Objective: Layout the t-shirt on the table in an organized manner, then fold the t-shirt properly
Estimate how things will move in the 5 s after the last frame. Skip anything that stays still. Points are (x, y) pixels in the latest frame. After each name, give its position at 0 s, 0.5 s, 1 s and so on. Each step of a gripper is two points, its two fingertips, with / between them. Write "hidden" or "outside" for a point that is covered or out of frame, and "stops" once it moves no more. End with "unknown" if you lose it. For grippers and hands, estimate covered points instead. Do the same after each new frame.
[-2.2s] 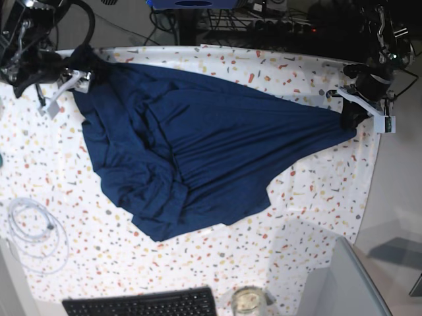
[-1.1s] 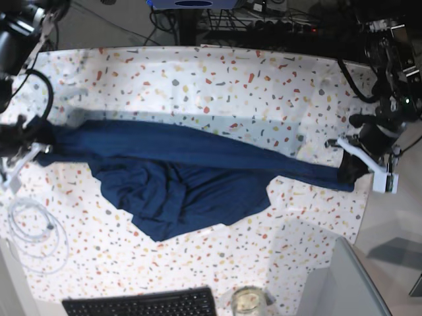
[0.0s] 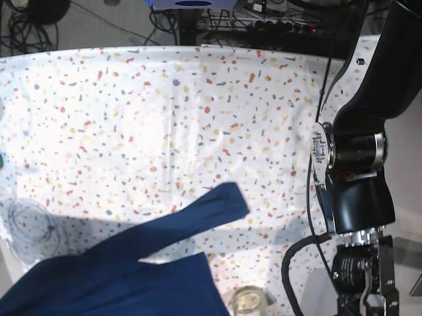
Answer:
dark blue t-shirt: (122, 290) (138, 246) (154, 202) (163, 175) (162, 173) (164, 168) (166, 165) stops
robot's left gripper: outside (293, 246)/(292, 246) (330, 142)/(329, 142) (319, 123)/(318, 123) (318, 116)/(317, 116) (335, 115)/(334, 115) (332, 106)/(331, 106) (334, 106)/(332, 106) (373, 101)/(352, 106) stops
robot's right gripper: outside (26, 178)/(24, 177) (55, 116)/(53, 115) (56, 104)/(37, 99) (40, 142)/(40, 142) (27, 140)/(27, 140) (49, 153)/(48, 153) (63, 168)/(40, 165) (53, 171)/(47, 170) (54, 179)/(54, 179) (107, 200)/(107, 200)

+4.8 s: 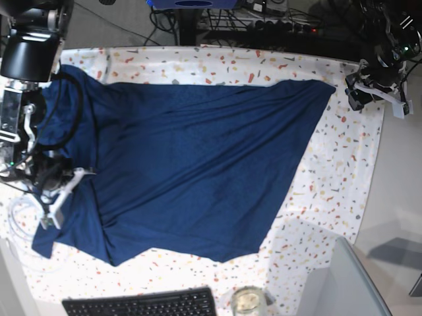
dark blue t-shirt: (167, 164) (170, 166) (170, 166) (171, 166) (171, 166) (171, 166) (168, 163) (164, 159) (160, 156) (154, 151) (154, 149)
robot's left gripper: (372, 99)/(352, 107) (372, 100)/(352, 107) (372, 100)/(352, 108) (334, 126)/(333, 126) (300, 126)/(300, 126) (304, 122)/(304, 122) (305, 123)/(305, 123) (301, 135)/(301, 135) (301, 131)/(301, 131) (300, 141)/(300, 141) (298, 162)/(298, 162)
robot's right gripper: (74, 189)/(74, 189) (167, 203)/(167, 203) (199, 178)/(195, 180) (64, 145)/(37, 132) (56, 105)/(38, 87) (63, 105)/(47, 92) (37, 93)/(37, 92) (15, 75)/(14, 74) (3, 68)/(2, 68) outside (9, 73)/outside

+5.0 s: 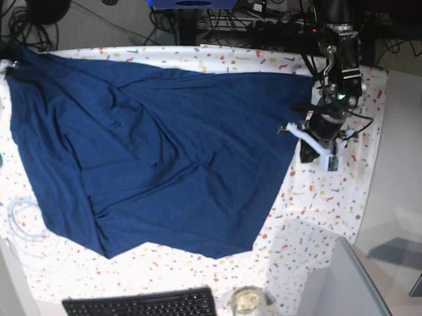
dark blue t-shirt: (154, 149) (154, 149) (171, 154) (187, 158) (194, 161) stops
robot's left gripper: (298, 162)/(298, 162) (247, 182)/(246, 182) (284, 167)/(284, 167) (318, 171)/(318, 172) (274, 203)/(274, 203) (270, 210)/(270, 210) (277, 224)/(277, 224) (342, 114)/(335, 116) (340, 74)/(314, 82) (327, 126)/(327, 126) (315, 143)/(295, 139)
robot's right gripper: (9, 73)/outside (33, 144)/(32, 144) (40, 170)/(40, 170) (44, 187)/(43, 187) (51, 164)/(50, 164) (57, 154)/(57, 154) (41, 168)/(41, 168) (65, 152)/(40, 155) (76, 132)/(45, 137) (78, 130)/(47, 135) (79, 127)/(48, 132)

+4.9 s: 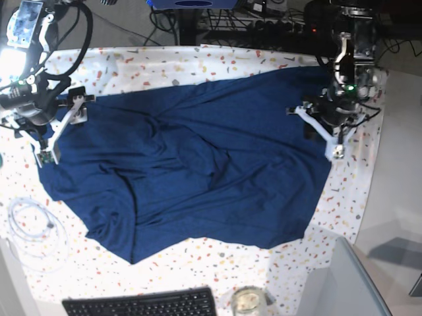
dark blue t-shirt: (193, 163) (193, 163) (193, 163) (193, 163) (192, 163) (186, 167) (183, 171) stops
robot's left gripper: (320, 136)/(306, 136) (295, 166)/(274, 142) (287, 155)/(282, 136) (284, 152)/(280, 140) (279, 148)/(278, 143) (274, 161)/(274, 160) (275, 176)/(274, 175) (286, 196)/(274, 168) (343, 117)/(322, 109) (351, 93)/(333, 94) (353, 112)/(338, 116)
robot's right gripper: (78, 128)/(47, 133) (80, 124)/(49, 129) (79, 125)/(48, 129) (79, 128)/(49, 132) (80, 128)/(50, 132) (80, 128)/(50, 132) (86, 118)/(56, 122) (85, 119)/(56, 123) (86, 123)/(57, 127) stops

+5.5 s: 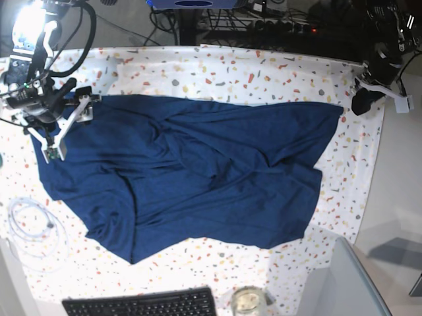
dark blue t-shirt: (183, 171) (183, 171) (183, 171) (183, 171) (184, 169) (188, 165) (191, 161) (192, 157) (197, 150) stops
robot's left gripper: (355, 115)/(355, 115) (360, 106)/(340, 118) (333, 116)/(317, 125) (313, 119)/(313, 120) (322, 114)/(321, 115) (339, 104)/(338, 104) (336, 99)/(336, 99) (364, 100)/(364, 100) (360, 80)/(359, 80) (372, 103)/(371, 103) (371, 100)/(371, 100)
robot's right gripper: (85, 126)/(55, 130) (85, 126)/(55, 129) (85, 125)/(55, 129) (49, 124)/(24, 116) (45, 113)/(25, 100) (60, 116)/(42, 104) (55, 98)/(54, 97) (31, 117)/(30, 116) (44, 86)/(44, 86) (31, 112)/(31, 112) (40, 90)/(39, 90)

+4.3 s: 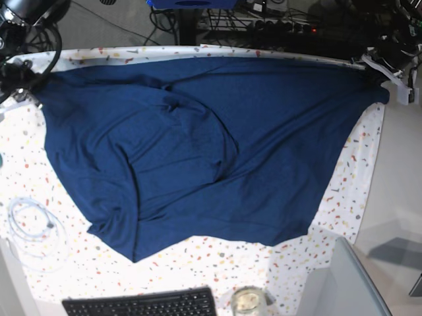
dark blue t-shirt: (198, 149) (198, 151) (198, 153) (191, 173) (177, 223) (153, 267) (125, 300) (175, 218) (192, 161) (190, 150) (189, 147)
robot's left gripper: (367, 85)/(366, 85) (374, 119)/(374, 119) (373, 91)/(372, 91) (368, 153)/(368, 153) (330, 268)/(329, 268) outside outside (363, 188)/(362, 187) (363, 102)/(363, 102) (345, 80)/(345, 80) (352, 67)/(351, 67)
robot's right gripper: (39, 90)/(38, 89) (30, 125)/(30, 125) (40, 88)/(40, 88) (34, 150)/(33, 150) (9, 254)/(9, 254) outside outside (23, 154)/(22, 154) (37, 92)/(37, 92) (27, 93)/(27, 93) (29, 89)/(28, 89)

